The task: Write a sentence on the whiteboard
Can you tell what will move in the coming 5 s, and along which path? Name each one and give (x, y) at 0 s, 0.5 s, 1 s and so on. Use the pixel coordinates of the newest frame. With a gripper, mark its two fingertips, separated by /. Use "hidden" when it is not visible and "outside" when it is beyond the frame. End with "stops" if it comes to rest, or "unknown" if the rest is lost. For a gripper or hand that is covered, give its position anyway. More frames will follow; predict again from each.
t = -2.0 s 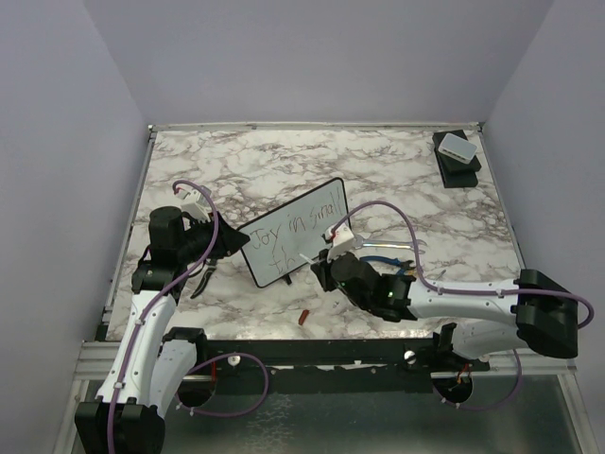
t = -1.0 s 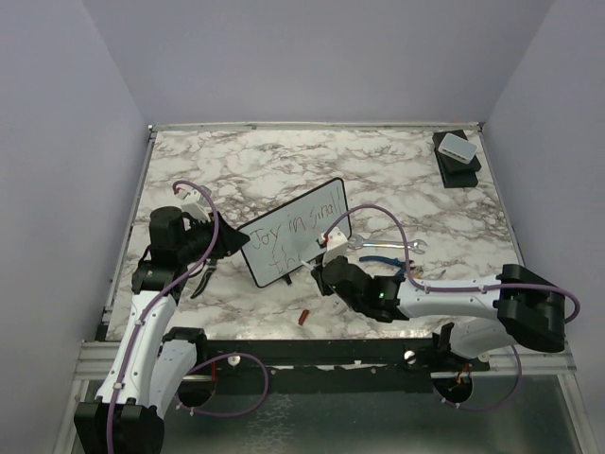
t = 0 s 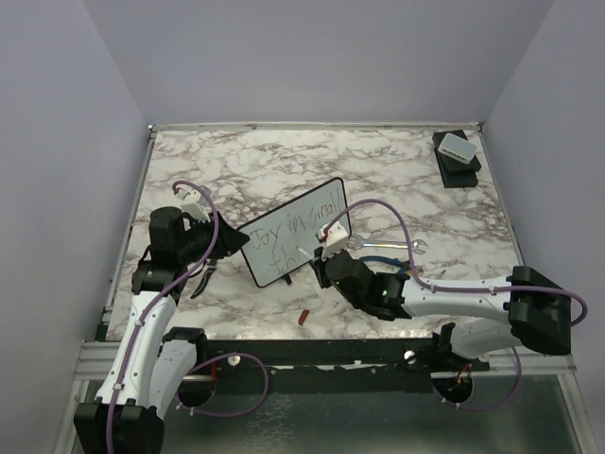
white marker: (312, 259) (313, 257) (318, 258) (317, 261) (317, 265) (317, 259) (320, 254) (321, 257) (322, 260) (326, 255) (330, 248)
robot's right gripper: (313, 258)/(314, 257) (314, 257)/(316, 256) (317, 259)/(319, 258) (316, 262)/(318, 261) (317, 266)/(319, 265) (316, 259)/(318, 258) (320, 252)/(321, 251) (320, 257)/(322, 257) (321, 261)/(323, 261) (327, 255)/(328, 255) (329, 247)/(331, 247)

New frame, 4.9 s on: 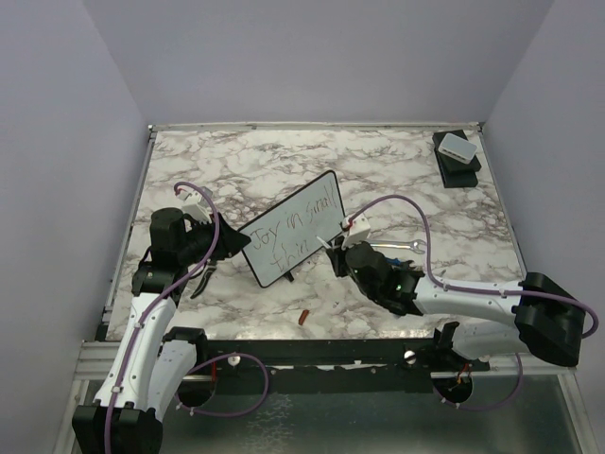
white marker: (330, 249) (328, 246) (325, 249) (326, 250) (327, 246) (327, 243) (326, 244) (323, 242) (325, 239) (327, 234) (327, 233)
robot's right gripper: (329, 249)/(331, 248) (327, 245)/(329, 244) (323, 248)/(325, 247) (325, 250)/(327, 249) (325, 244)/(327, 244) (325, 243)/(327, 243) (324, 244)/(326, 243) (321, 242)/(323, 241) (323, 240)/(325, 239) (328, 232)/(329, 231) (325, 233)/(326, 232)

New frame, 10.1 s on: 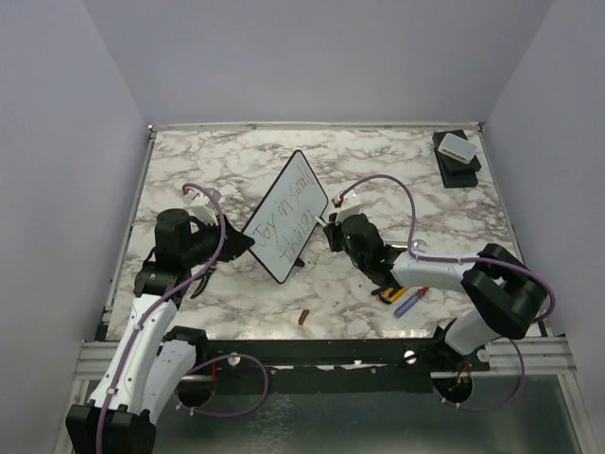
white marker: (328, 227) (328, 228) (326, 233) (330, 231) (333, 227) (329, 224) (329, 222) (333, 219) (340, 219) (352, 224) (367, 234)
robot's left gripper: (253, 239)/(254, 239) (253, 239)/(254, 239) (253, 239)/(254, 239) (253, 239)/(254, 239) (253, 239)/(253, 239) (253, 239)/(253, 239) (253, 239)/(254, 239) (249, 241)/(257, 242) (234, 245)/(260, 245) (227, 213)/(258, 220) (323, 251)/(347, 274)
robot's right gripper: (325, 228)/(326, 227) (325, 229)/(327, 228) (323, 233)/(324, 232) (329, 228)/(331, 227) (332, 224)/(334, 223) (328, 223)/(329, 222) (327, 222)/(329, 222) (333, 215)/(334, 214) (340, 216)/(341, 215) (353, 224)/(355, 224) (372, 232)/(373, 232)

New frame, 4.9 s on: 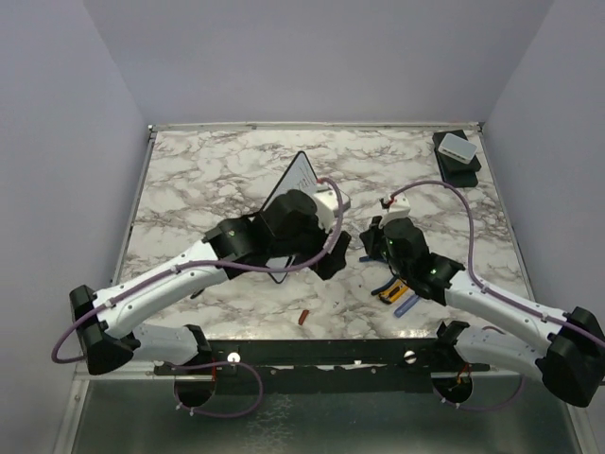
white marker: (364, 235) (386, 231) (384, 234) (384, 233) (386, 232) (388, 232) (390, 233) (390, 233) (390, 233) (389, 237) (362, 268)
robot's left gripper: (317, 239)/(342, 261) (298, 313)/(316, 329) (299, 316)/(317, 330) (304, 322)/(321, 334) (325, 319)/(341, 332) (317, 297)/(333, 312) (311, 306)/(322, 319) (311, 315)/(320, 326) (318, 318)/(320, 322) (316, 301)/(316, 301) (312, 281)/(312, 281)
robot's right gripper: (365, 233)/(366, 233) (384, 229)/(386, 229) (383, 230)/(385, 230) (384, 230)/(385, 230) (386, 230)/(388, 230) (388, 230)/(390, 230) (391, 230)/(393, 230) (390, 231)/(392, 231) (390, 231)/(392, 231) (391, 235)/(393, 235) (364, 269)/(365, 268)

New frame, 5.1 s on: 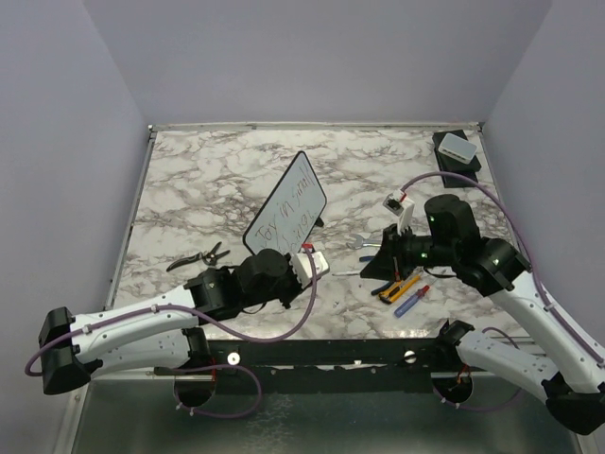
white marker: (357, 273) (353, 286) (352, 289) (351, 289) (351, 289) (348, 292) (346, 292) (344, 295) (343, 298) (340, 302) (333, 305)
red marker cap: hidden (320, 297) (321, 299) (321, 300) (321, 301) (322, 302) (322, 303) (321, 305) (320, 307) (319, 309) hidden
robot's left gripper: (312, 282)/(312, 282) (316, 298)/(316, 298) (317, 303)/(317, 303) (318, 304)/(318, 304) (318, 304)/(318, 304) (320, 306)/(320, 306) (320, 305)/(320, 305) (320, 306)/(320, 306) (318, 307)/(318, 307) (315, 310)/(315, 310) (307, 317)/(307, 317)
robot's right gripper: (363, 272)/(364, 271) (360, 285)/(361, 284) (360, 287)/(361, 286) (359, 287)/(360, 286) (358, 287)/(358, 286) (353, 290)/(354, 289) (351, 291)/(352, 290) (347, 294)/(347, 293) (343, 297)/(344, 297) (338, 302)/(339, 301) (328, 309)/(329, 308)

